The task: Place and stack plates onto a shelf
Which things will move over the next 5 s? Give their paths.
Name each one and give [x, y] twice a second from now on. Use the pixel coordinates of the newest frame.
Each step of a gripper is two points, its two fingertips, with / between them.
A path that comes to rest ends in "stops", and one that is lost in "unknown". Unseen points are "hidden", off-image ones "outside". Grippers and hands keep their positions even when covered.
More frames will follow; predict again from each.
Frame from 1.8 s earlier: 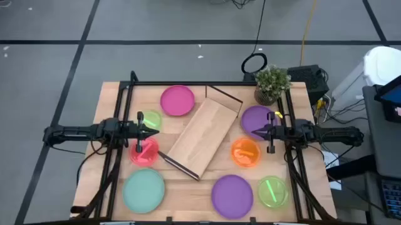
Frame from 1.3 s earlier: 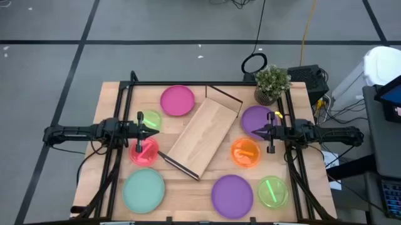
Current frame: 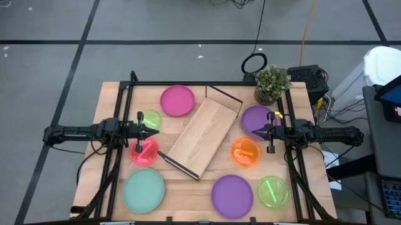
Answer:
robot's left gripper: [159, 132]/[159, 133] [159, 132]/[159, 133] [159, 132]/[159, 133] [159, 132]/[159, 133] [159, 132]/[159, 133] [159, 132]/[159, 133] [159, 132]/[159, 132] [159, 132]/[159, 132] [156, 126]/[156, 126] [152, 120]/[152, 120] [154, 116]/[154, 116]
robot's right gripper: [251, 133]/[251, 133] [251, 133]/[251, 133] [251, 133]/[251, 133] [251, 133]/[251, 133] [252, 129]/[252, 129] [256, 119]/[256, 119] [259, 104]/[259, 104] [249, 103]/[249, 103] [253, 113]/[253, 113] [253, 120]/[253, 120] [257, 131]/[257, 131]

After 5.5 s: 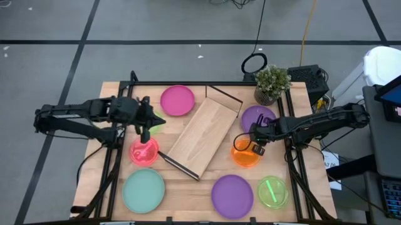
purple plate: [259, 122] [259, 122] [259, 122] [259, 122] [262, 122] [263, 121] [263, 120] [264, 117] [257, 107] [237, 109] [217, 112]
robot's left gripper: [166, 122]/[166, 122] [170, 124]/[170, 124] [170, 124]/[170, 124] [171, 123]/[171, 124] [171, 123]/[171, 124] [172, 123]/[172, 123] [172, 125]/[172, 125] [172, 125]/[172, 125] [172, 129]/[172, 129] [171, 130]/[171, 130] [170, 133]/[170, 133]
robot's right gripper: [255, 139]/[256, 137] [256, 140]/[258, 134] [256, 139]/[258, 134] [258, 138]/[259, 134] [259, 136]/[259, 135] [258, 133]/[258, 133] [257, 132]/[257, 132] [258, 130]/[258, 130] [250, 125]/[250, 125] [221, 124]/[221, 124] [213, 128]/[213, 128]

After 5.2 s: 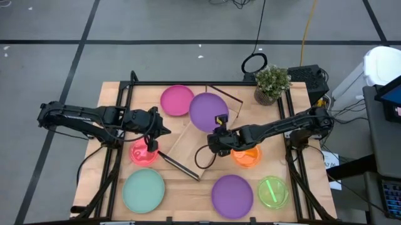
purple plate: [209, 112] [211, 115] [213, 117] stops
robot's left gripper: [171, 132]/[171, 132] [172, 131]/[172, 132] [173, 131]/[173, 131] [173, 131]/[173, 131] [173, 131]/[173, 131] [172, 131]/[172, 131] [158, 127]/[158, 127] [150, 130]/[150, 130] [152, 131]/[154, 134] stops
robot's right gripper: [213, 130]/[213, 130] [216, 133]/[216, 133] [219, 133]/[219, 133] [219, 134]/[219, 133] [218, 133]/[218, 132] [219, 136]/[219, 133] [221, 138]/[221, 135] stops

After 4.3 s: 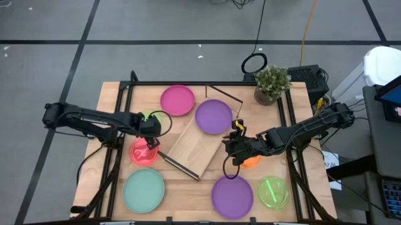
robot's left gripper: [152, 131]/[154, 134] [153, 130]/[155, 133] [157, 129]/[161, 135] [156, 125]/[160, 132] [155, 127]/[159, 133] [155, 128]/[157, 131] [156, 128]/[158, 131] [156, 128]/[158, 131] [156, 129]/[157, 131] [150, 128]/[150, 128] [145, 128]/[145, 128]

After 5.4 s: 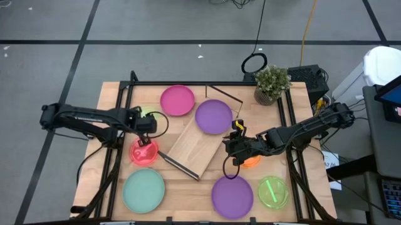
translucent green plate: [144, 119] [157, 125] [171, 131] [182, 136] [184, 140] [187, 144] [188, 144] [186, 144] [181, 145] [182, 136] [188, 140]
robot's left gripper: [147, 127]/[147, 127] [157, 127]/[157, 127] [163, 134]/[163, 134] [167, 141]/[167, 141] [172, 145]/[172, 145] [172, 147]/[172, 147] [174, 144]/[173, 144] [168, 145]/[168, 145] [165, 149]/[164, 149] [167, 137]/[167, 138] [173, 141]/[173, 141]

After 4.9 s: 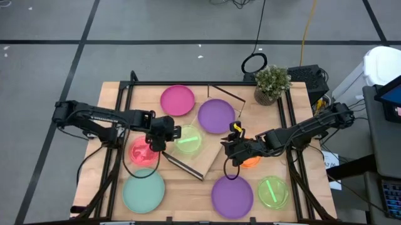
translucent green plate: [187, 139] [190, 141] [193, 143] [195, 144] [195, 144] [195, 144] [195, 144] stops
robot's left gripper: [173, 141]/[172, 141] [174, 143]/[173, 143] [178, 144]/[174, 145] [178, 131]/[174, 134] [177, 118]/[176, 123] [179, 114]/[179, 120] [178, 114]/[179, 120] [178, 114]/[179, 120] [178, 115]/[179, 121] [179, 120]/[180, 126] [180, 126]/[181, 132]
robot's right gripper: [221, 141]/[221, 138] [221, 141]/[221, 139] [221, 141]/[221, 138] [211, 144]/[211, 141] [204, 145]/[204, 145] [202, 145]/[202, 145] [203, 152]/[203, 152] [203, 156]/[203, 156] [205, 153]/[205, 153] [224, 168]/[224, 168] [238, 200]/[238, 200]

